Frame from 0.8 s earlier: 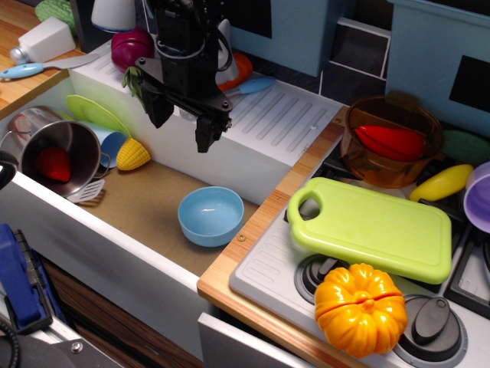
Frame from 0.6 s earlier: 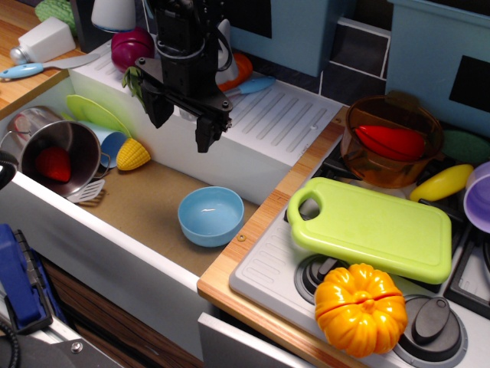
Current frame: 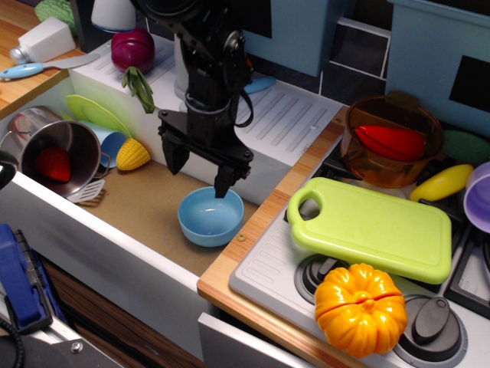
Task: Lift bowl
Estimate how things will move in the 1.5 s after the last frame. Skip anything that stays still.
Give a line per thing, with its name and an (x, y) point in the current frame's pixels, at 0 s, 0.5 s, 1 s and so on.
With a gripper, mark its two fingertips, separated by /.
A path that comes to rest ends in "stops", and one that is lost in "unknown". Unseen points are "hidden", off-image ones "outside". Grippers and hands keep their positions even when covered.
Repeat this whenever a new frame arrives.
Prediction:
black robot gripper: (174, 175)/(220, 197) (170, 192)/(211, 212) (171, 209)/(198, 222) (173, 222)/(188, 229)

